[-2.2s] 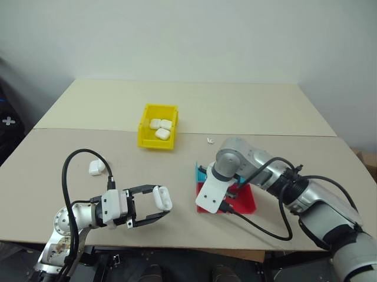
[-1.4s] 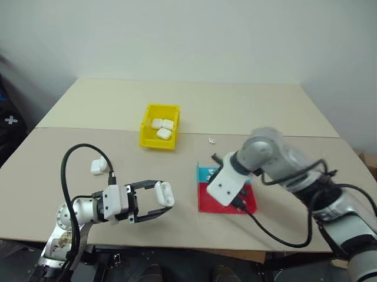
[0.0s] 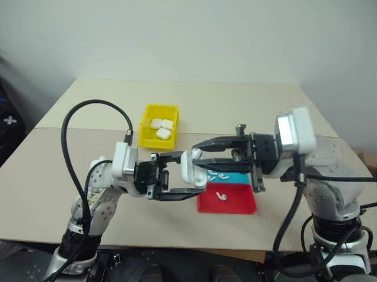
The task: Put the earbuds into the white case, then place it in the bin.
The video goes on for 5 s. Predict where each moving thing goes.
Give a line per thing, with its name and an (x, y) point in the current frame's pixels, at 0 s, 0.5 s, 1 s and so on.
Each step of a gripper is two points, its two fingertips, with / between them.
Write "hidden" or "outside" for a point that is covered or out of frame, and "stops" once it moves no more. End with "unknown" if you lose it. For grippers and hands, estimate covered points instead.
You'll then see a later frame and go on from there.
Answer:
white earbud charging case: (194, 169) (194, 170) (189, 180) (169, 212) (173, 215) (176, 214) (177, 213) stops
white earbud: (196, 155) (199, 157) (193, 171) (172, 204) (176, 207) (178, 207) (179, 205) stops
left gripper: (194, 154)/(206, 190) (194, 155)/(205, 190) (189, 165)/(198, 199) (170, 198)/(175, 228) (173, 202)/(179, 230) (176, 201)/(182, 230) (177, 199)/(183, 228) stops
right gripper: (193, 147)/(192, 162) (196, 150)/(196, 164) (201, 143)/(201, 169) (226, 143)/(227, 160) (222, 163)/(224, 177) (220, 168)/(225, 179) (219, 170)/(224, 179) (219, 172)/(224, 178) (220, 173)/(223, 178) (220, 173)/(223, 178) (220, 168)/(223, 173)

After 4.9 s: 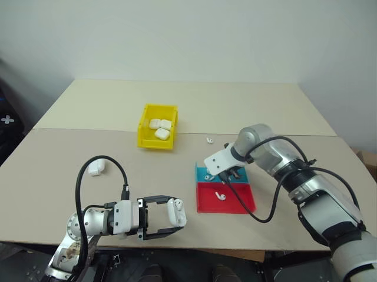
white earbud charging case: (177, 213) (179, 202) (181, 190) (200, 150) (210, 148) (209, 152) (210, 152) (210, 153) (209, 156) (209, 160) (217, 161)
white earbud: (179, 205) (181, 194) (183, 183) (202, 142) (212, 140) (211, 144) (212, 143) (212, 145) (211, 148) (211, 152) (220, 154)
white earbud: hidden hidden (217, 130) (245, 92) (230, 128) (218, 147) (219, 149) (217, 153) (215, 159) (214, 166) (222, 167)
left gripper: (177, 199)/(183, 228) (178, 188)/(186, 216) (179, 177)/(190, 205) (197, 138)/(211, 167) (208, 136)/(221, 166) (207, 140)/(221, 170) (208, 139)/(222, 170) (208, 140)/(221, 171) (206, 143)/(219, 174) (207, 148)/(217, 178) (215, 149)/(223, 177)
right gripper: (220, 173)/(224, 177) (219, 150)/(219, 155) (217, 126)/(215, 133) (249, 87)/(242, 93) (234, 123)/(227, 130) (222, 141)/(215, 149) (223, 143)/(215, 151) (225, 143)/(218, 152) (233, 139)/(226, 150) (235, 129)/(231, 140) (203, 137)/(202, 142)

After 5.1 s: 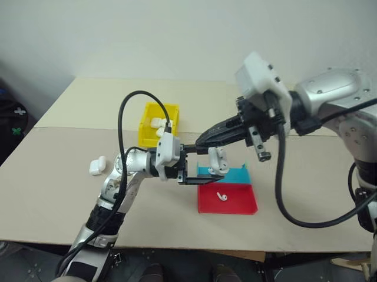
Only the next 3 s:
white earbud charging case: (219, 161) (220, 163) (202, 143) (178, 119) (160, 114) (156, 131) (154, 139)
left gripper: (216, 149)/(224, 177) (217, 149)/(226, 178) (197, 134)/(207, 155) (171, 115)/(185, 126) (152, 113)/(167, 119) (153, 122)/(172, 127) (159, 120)/(177, 132)
right gripper: (196, 141)/(196, 145) (199, 153)/(199, 157) (222, 147)/(222, 150) (245, 138)/(243, 141) (251, 142)/(249, 144) (253, 154)/(251, 157) (258, 167)/(256, 170)

